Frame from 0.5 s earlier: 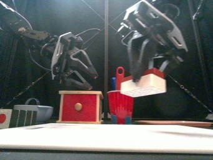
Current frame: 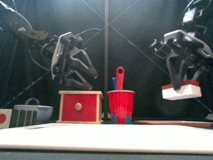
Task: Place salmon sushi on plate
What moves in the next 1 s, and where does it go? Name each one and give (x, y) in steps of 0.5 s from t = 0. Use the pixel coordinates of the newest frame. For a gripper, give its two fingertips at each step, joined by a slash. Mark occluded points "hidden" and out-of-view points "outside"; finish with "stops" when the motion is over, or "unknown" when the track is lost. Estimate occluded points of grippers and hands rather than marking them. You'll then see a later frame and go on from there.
salmon sushi toy: (181, 90) (166, 103) (168, 118)
right gripper: (177, 90)/(187, 87) (162, 103)/(171, 101) (164, 118)/(173, 117)

